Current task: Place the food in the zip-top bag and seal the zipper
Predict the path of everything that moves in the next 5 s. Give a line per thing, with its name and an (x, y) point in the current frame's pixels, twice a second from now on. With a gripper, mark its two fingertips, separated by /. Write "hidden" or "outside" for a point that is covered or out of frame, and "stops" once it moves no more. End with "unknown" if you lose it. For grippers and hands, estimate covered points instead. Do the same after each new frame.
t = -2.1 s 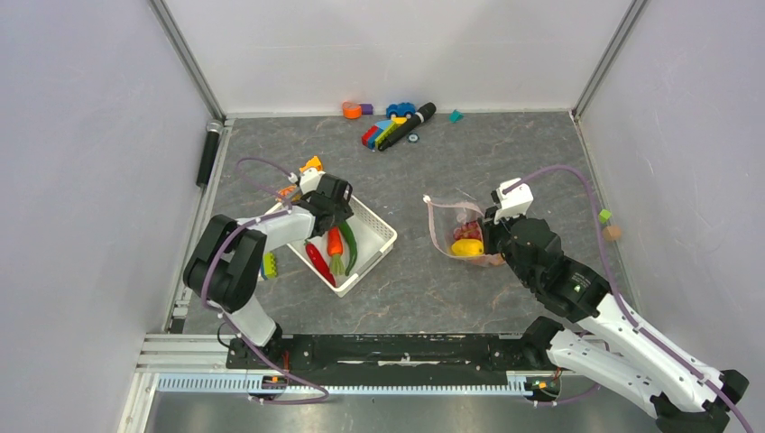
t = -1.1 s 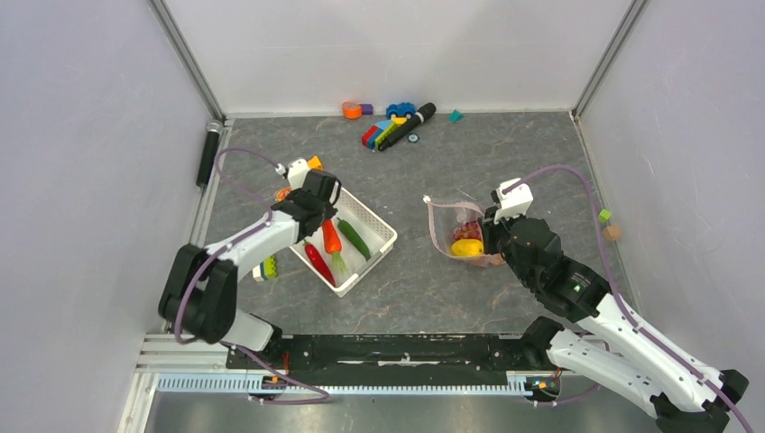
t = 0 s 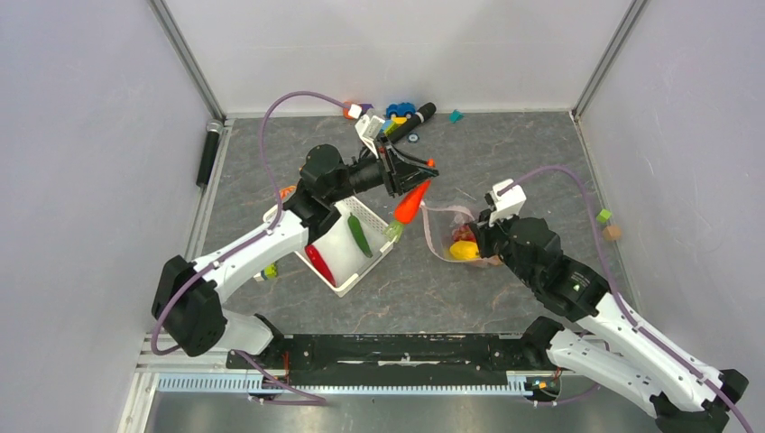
orange toy carrot: (409, 206) (429, 218) (441, 231) (444, 250) (455, 253) (470, 252) (489, 244) (439, 240) stops
clear zip-top bag: (459, 234) (440, 249) (437, 252) (447, 249) (451, 247) (461, 243) (489, 235) (463, 234) stops
yellow toy fruit: (465, 250) (434, 256) (435, 266) (447, 267) (457, 268) (471, 264) (493, 256) (466, 255) stops
purple toy grapes: (465, 234) (434, 243) (430, 253) (440, 254) (447, 250) (460, 244) (488, 236) (467, 237) stops
left gripper: (438, 171)/(428, 181) (455, 185)/(453, 197) (471, 199)/(470, 215) (472, 208)/(468, 234) (457, 206)/(452, 238) (413, 212)/(397, 238) (372, 191)/(374, 229) (365, 221)/(362, 245) (365, 225)/(353, 239) (366, 225)/(356, 232) (356, 216)/(348, 224)
right gripper: (471, 222)/(473, 228) (450, 224)/(452, 228) (457, 225)/(460, 229) (465, 223)/(467, 228) (468, 219)/(470, 224) (485, 210)/(488, 216) (496, 202)/(499, 208) (475, 213)/(477, 219) (476, 214)/(478, 220) (479, 212)/(482, 218) (482, 211)/(484, 217)

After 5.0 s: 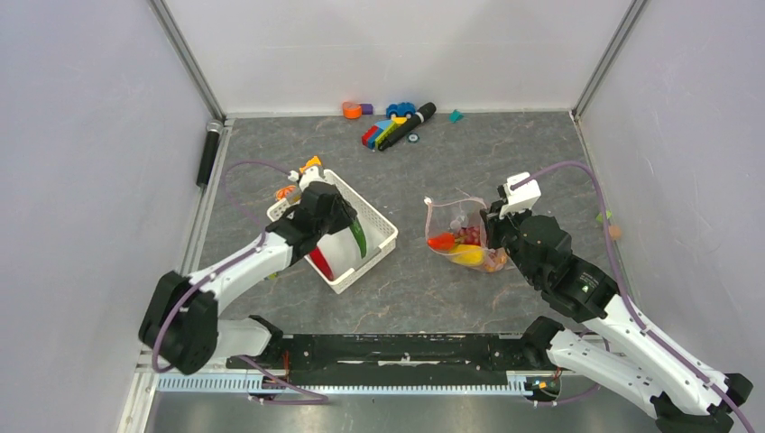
orange toy carrot: (443, 242) (443, 242) (442, 243) (443, 245) (445, 248) (443, 247) (443, 247) (440, 254) (438, 264) (438, 257) (438, 250)
green chili pepper: (359, 233) (373, 218) (366, 234) (394, 240) (431, 241) (446, 213) (455, 205) (457, 235) (455, 251) stops
red chili pepper: (319, 261) (330, 270) stops
white plastic basket: (332, 231) (346, 243) stops
left gripper: (356, 215)/(348, 224) (373, 198)/(366, 209) (370, 214)/(361, 227) (401, 221)/(394, 232) (441, 221)/(437, 232) (452, 195)/(447, 205) (460, 186)/(453, 196) (464, 219)/(459, 227) (465, 236)/(460, 245) (447, 226)/(445, 248) (429, 216)/(430, 251)

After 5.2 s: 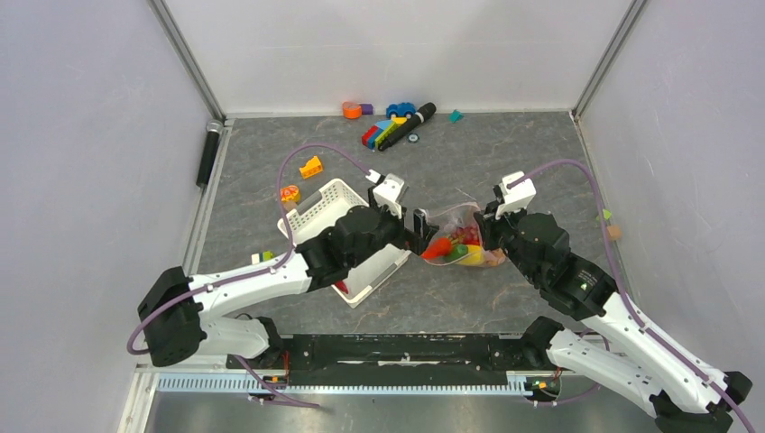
orange toy carrot: (439, 248) (439, 241) (433, 216) (463, 211) (469, 223) (469, 235) (466, 243) stops
green chili pepper: (455, 251) (458, 241) (444, 226) (464, 226) (462, 232) (453, 237) stops
clear zip-top bag: (461, 238) (461, 236) (453, 219) (467, 214) (465, 223) (459, 231) stops
yellow toy fruit: (470, 256) (469, 255) (440, 235) (447, 233) (456, 242) (458, 251) (460, 257) stops
purple toy grapes: (469, 236) (470, 235) (433, 234) (444, 243) (462, 248) (475, 252) stops
left gripper: (422, 212)/(424, 252) (425, 222)/(421, 240) (442, 182)/(436, 193) (457, 163)/(451, 170) (433, 176)/(428, 199) (406, 189)/(402, 229) (376, 202)/(370, 239) (364, 215)/(353, 243) (357, 235)/(336, 249) (352, 247)/(327, 253) (350, 251)/(332, 255)
right gripper: (476, 214)/(478, 220) (476, 214)/(478, 220) (489, 215)/(492, 221) (504, 216)/(507, 222) (495, 217)/(497, 223) (482, 218)/(485, 224) stops

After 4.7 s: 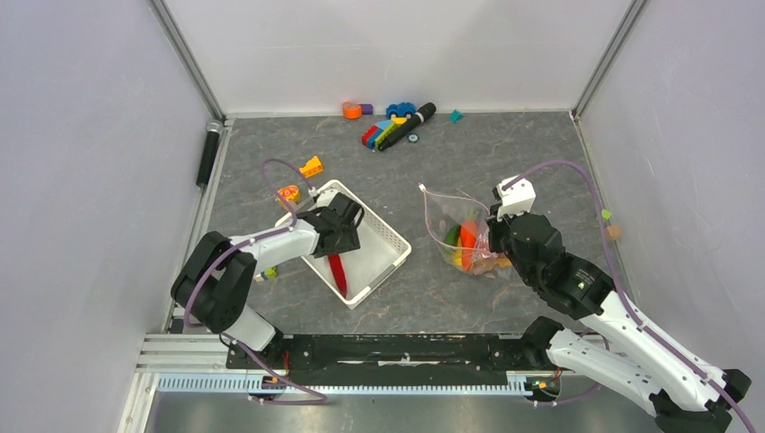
red chili pepper: (337, 272) (344, 273) (349, 246) (395, 227) (436, 225) (455, 216) (453, 227) stops
left gripper: (350, 249)/(326, 255) (349, 252)/(338, 255) (353, 221)/(343, 225) (416, 198)/(410, 207) (469, 204)/(465, 215) (488, 198)/(482, 210) (483, 206)/(478, 223) (477, 199)/(472, 231) (449, 192)/(447, 231) (401, 184)/(405, 221) (420, 180)/(418, 216)

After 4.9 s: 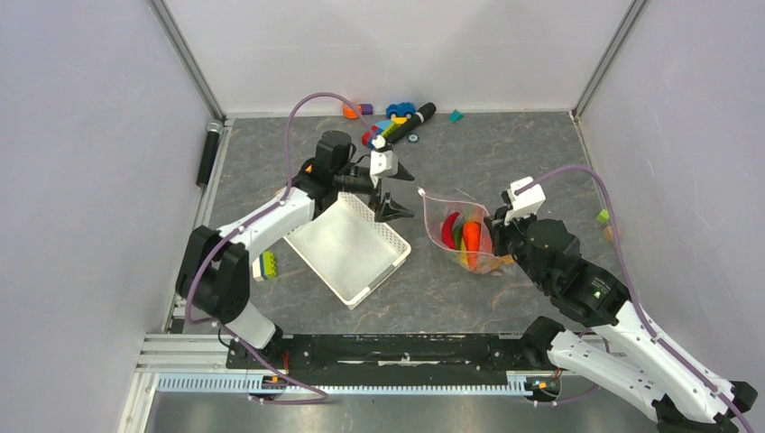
orange toy carrot: (471, 239) (471, 238) (473, 238) (452, 243) (443, 239) (443, 242) (448, 252) (447, 255) (443, 253) stops
green chili pepper: (458, 236) (459, 234) (460, 234) (431, 245) (428, 248) (429, 253) (430, 264) (429, 266) (428, 262) stops
red chili pepper: (448, 230) (449, 227) (449, 231) (419, 232) (413, 242) (412, 249) (412, 258) (412, 261) (412, 259) (412, 256) (412, 252)
clear zip-top bag: (464, 233) (465, 232) (470, 232) (443, 234) (441, 228) (443, 236) (443, 246) (441, 253) stops
yellow toy fruit: (467, 256) (467, 255) (470, 254) (438, 259) (443, 259) (444, 264) stops
purple toy grapes: (484, 252) (484, 251) (485, 249) (417, 244) (407, 250) (406, 255) (406, 264) (406, 267) (408, 266) (407, 264) (405, 260)
left gripper: (415, 178)/(415, 215) (438, 185)/(429, 218) (433, 201)/(431, 207) (436, 208)/(433, 213) (435, 206)/(433, 212) (436, 220)/(433, 225) (429, 232)/(426, 238) (425, 233)/(422, 247) (414, 224)/(420, 254) (423, 229)/(425, 247) (426, 228)/(425, 237)
right gripper: (485, 218)/(488, 224) (482, 217)/(484, 222) (484, 215)/(486, 221) (477, 209)/(485, 241) (475, 192)/(453, 231) (463, 195)/(441, 242) (443, 212)/(437, 251) (429, 228)/(431, 249) (428, 236)/(430, 244) (429, 237)/(430, 244) (443, 213)/(435, 251)

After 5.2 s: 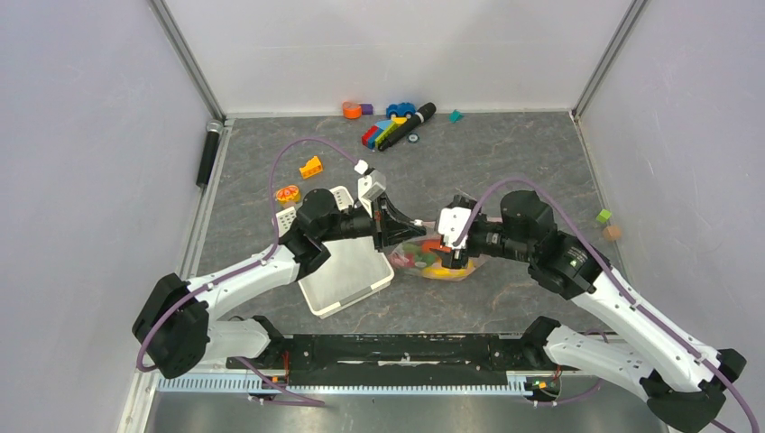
green chili pepper: (427, 256) (424, 262) stops
clear zip-top bag: (436, 251) (447, 257) (447, 258) (447, 258) (446, 257) (446, 257) (447, 259) (451, 264) (452, 262) stops
right gripper: (449, 201)/(438, 255) (416, 209)/(426, 244) (414, 222)/(420, 235) (411, 224)/(417, 234) (412, 223)/(416, 230) (419, 222)/(422, 228) (423, 225)/(425, 231) (425, 228)/(427, 233) (422, 227)/(425, 232) (426, 225)/(429, 230) (433, 226)/(435, 231)

